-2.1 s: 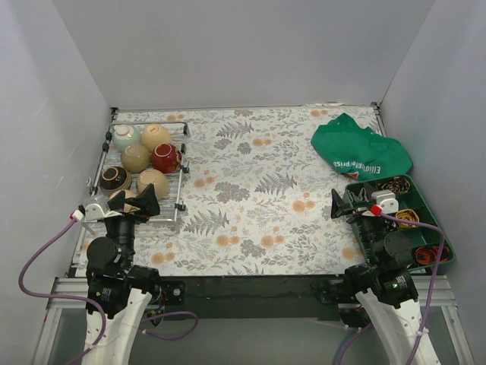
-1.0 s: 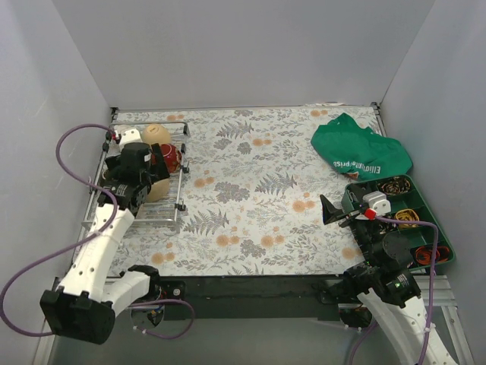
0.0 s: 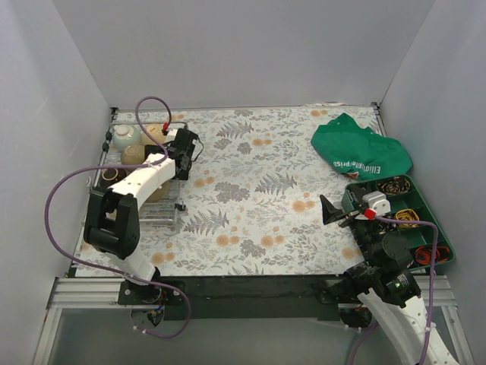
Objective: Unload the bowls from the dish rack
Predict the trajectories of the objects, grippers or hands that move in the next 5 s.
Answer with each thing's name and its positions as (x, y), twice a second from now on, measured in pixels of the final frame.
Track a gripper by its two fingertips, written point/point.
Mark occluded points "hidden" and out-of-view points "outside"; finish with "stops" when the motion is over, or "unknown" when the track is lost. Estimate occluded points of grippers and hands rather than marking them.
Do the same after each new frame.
robot's left gripper: (145, 174)/(170, 176) (146, 176)/(169, 182) (147, 174)/(169, 182) (149, 176)/(172, 181) (149, 175)/(173, 183) (145, 176)/(168, 184) (144, 177)/(167, 185) (143, 178)/(166, 185) (141, 179)/(163, 188) stops

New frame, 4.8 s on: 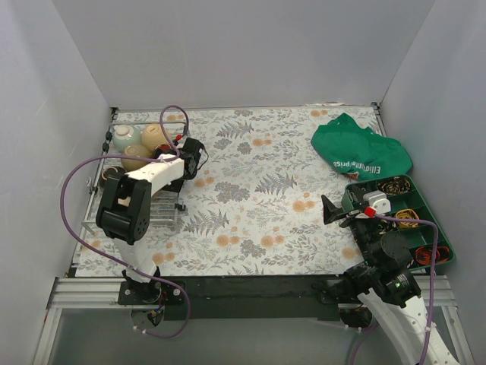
beige bowl: (153, 183) (153, 183) hidden hidden (150, 180) (154, 176) (161, 173) (168, 168) (174, 165) hidden hidden
robot's left gripper: (144, 179)/(162, 188) (147, 177)/(165, 183) (150, 174)/(169, 176) (150, 172)/(169, 172) (139, 167)/(158, 162) (146, 165)/(165, 159) (153, 163)/(171, 156) (160, 161)/(177, 153) (168, 161)/(183, 153) (155, 154)/(179, 144) (143, 153)/(168, 143)
robot's right gripper: (323, 194)/(352, 186) (319, 197)/(347, 184) (289, 206)/(309, 189) (269, 210)/(280, 191) (254, 210)/(261, 189) (230, 206)/(234, 186) (197, 190)/(200, 172) (179, 178)/(182, 163) (175, 172)/(175, 172) (198, 180)/(199, 179) (263, 167)/(264, 166)

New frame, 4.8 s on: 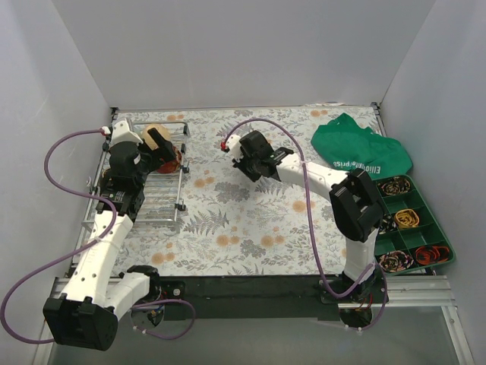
beige bowl: hidden hidden hidden hidden hidden hidden (133, 204) (142, 193) (148, 185) hidden hidden
robot's left gripper: (145, 153)/(170, 142) (143, 155)/(168, 145) (144, 155)/(169, 145) (143, 158)/(168, 147) (126, 185)/(151, 170) (119, 200)/(142, 185) (126, 193)/(149, 179) (148, 171)/(170, 159) (147, 164)/(172, 158) (138, 178)/(163, 179) (142, 179)/(165, 186)
robot's right gripper: (248, 173)/(248, 172) (276, 167)/(277, 166) (276, 173)/(283, 161) (273, 160)/(292, 144) (275, 176)/(297, 162) (275, 178)/(298, 164) (274, 179)/(296, 163) (274, 179)/(296, 163) (273, 180)/(295, 164) (271, 182)/(292, 167) (270, 183)/(291, 167)

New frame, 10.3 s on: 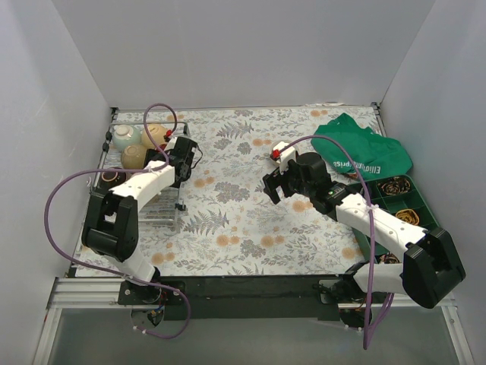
beige bowl: (148, 187) hidden hidden hidden (207, 170) hidden hidden hidden (285, 151) stops
robot's left gripper: (142, 178)/(161, 182) (145, 170)/(164, 170) (152, 164)/(172, 161) (174, 163)/(192, 156) (198, 168)/(211, 161) (200, 166)/(213, 160) (171, 155)/(194, 149) (145, 159)/(172, 150) stops
robot's right gripper: (264, 189)/(283, 172) (259, 193)/(275, 176) (240, 197)/(251, 178) (217, 191)/(225, 170) (204, 189)/(212, 170) (206, 179)/(207, 178) (236, 180)/(236, 179) (277, 147)/(278, 146) (279, 160)/(282, 155) (275, 158)/(283, 148) (274, 154)/(278, 150)

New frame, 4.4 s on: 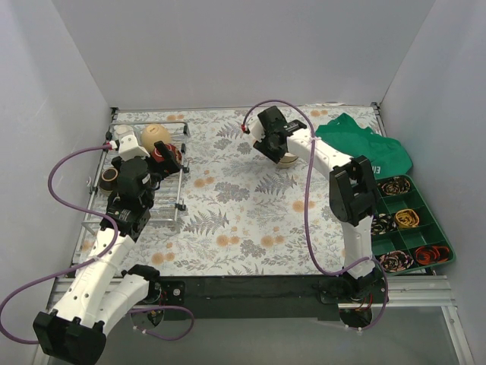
robot's left gripper: (144, 161)/(171, 151) (145, 161)/(171, 152) (145, 161)/(172, 152) (146, 162)/(172, 153) (147, 162)/(173, 154) (147, 163)/(173, 154) (148, 164)/(173, 155) (137, 167)/(163, 157) (123, 168)/(150, 163) (117, 167)/(141, 171) (113, 175)/(136, 180)
robot's right gripper: (276, 158)/(282, 148) (274, 154)/(279, 148) (275, 153)/(277, 151) (275, 155)/(277, 153) (274, 159)/(276, 157) (274, 159)/(276, 157) (269, 157)/(283, 143) (283, 164)/(306, 149) (283, 172)/(308, 157) (287, 171)/(314, 156) (287, 171)/(314, 156)

